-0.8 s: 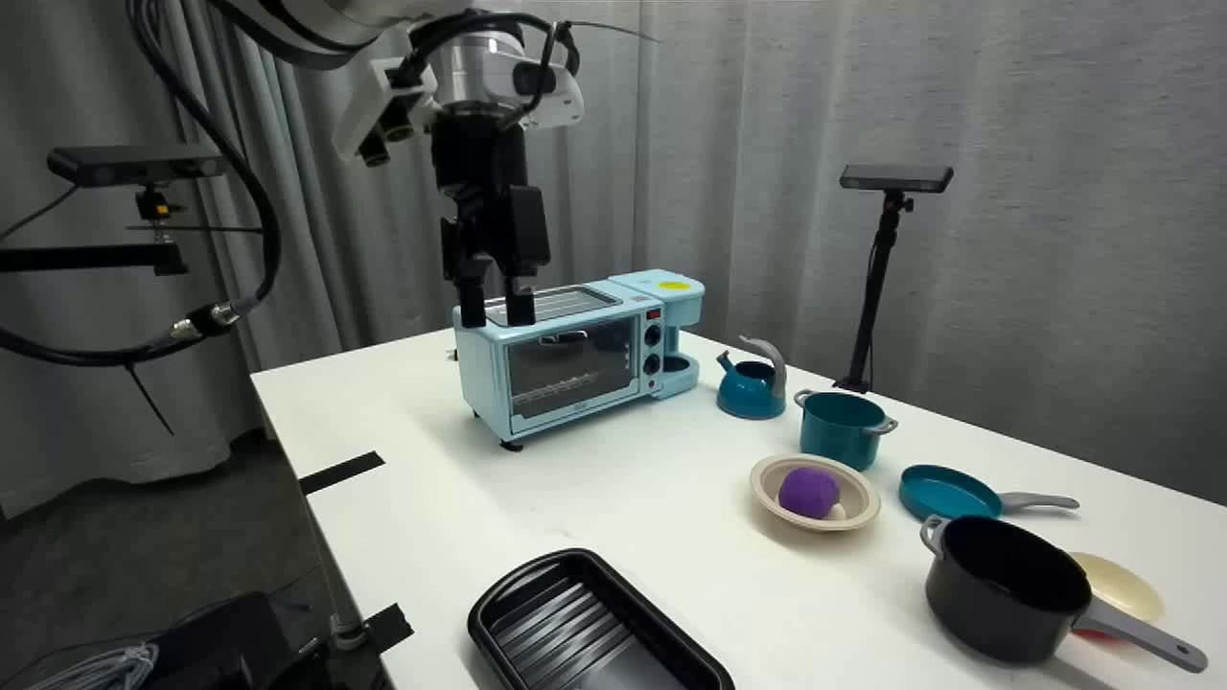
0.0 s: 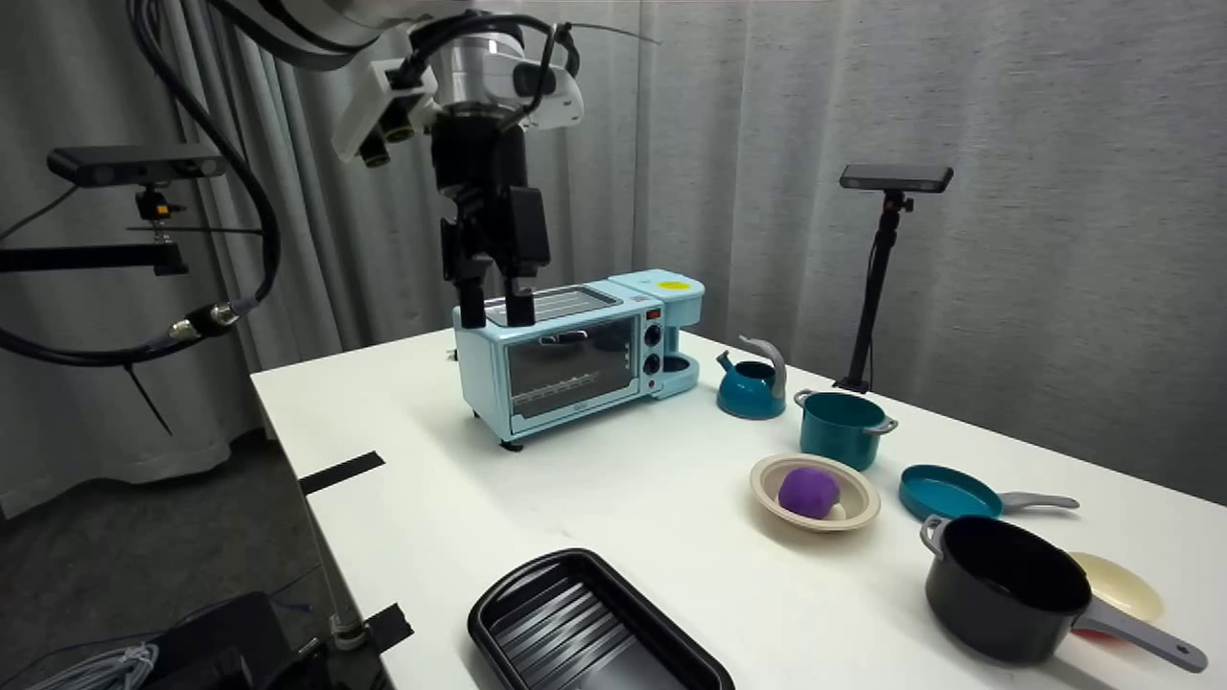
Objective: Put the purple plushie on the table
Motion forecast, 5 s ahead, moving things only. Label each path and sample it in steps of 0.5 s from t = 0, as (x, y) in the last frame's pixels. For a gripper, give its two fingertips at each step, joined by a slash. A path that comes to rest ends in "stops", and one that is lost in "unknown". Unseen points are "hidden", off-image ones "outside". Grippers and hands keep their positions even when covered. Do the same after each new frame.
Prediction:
purple plushie: (809, 493) (809, 493) (809, 493) (809, 493) (809, 493) (809, 493) (818, 496) (828, 500) (830, 505) (830, 506) (848, 446)
beige bowl: (815, 495) (815, 495) (815, 495) (815, 495) (815, 495) (815, 495) (824, 497) (834, 500) stops
gripper: (523, 324)/(479, 327) (579, 328)/(532, 326) (692, 352)/(642, 341) (727, 393)/(683, 375) (749, 435)/(710, 414) (785, 474)/(750, 451) (813, 488)/(778, 465) (827, 477)/(792, 454) (851, 499)/(814, 472) (831, 523)/(812, 508) (844, 461)/(835, 454)

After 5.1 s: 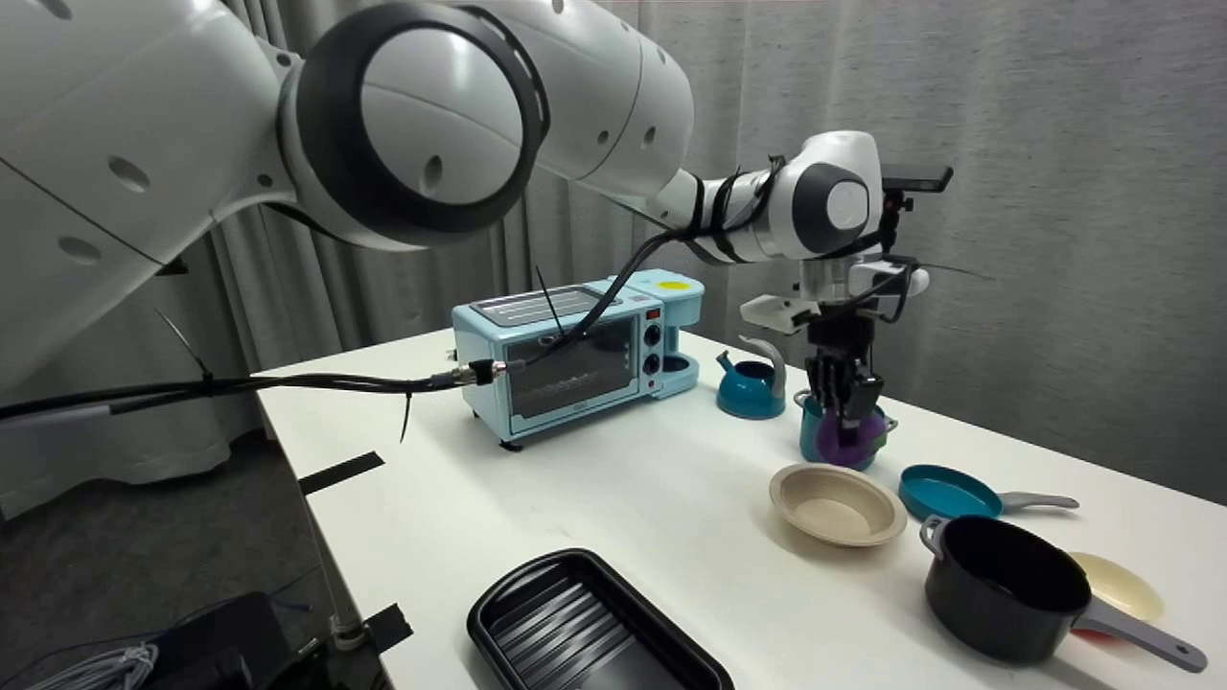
purple plushie: (851, 437) (862, 353) (798, 397) (731, 461) (687, 530) (689, 554) stops
gripper: (848, 446)/(840, 440) (862, 359)/(852, 353) (808, 377)/(799, 369) (720, 474)/(713, 465) (679, 551)/(672, 541) (684, 575)/(673, 557) (708, 573)/(683, 531) (736, 534)/(709, 491) (741, 519)/(714, 477) stops

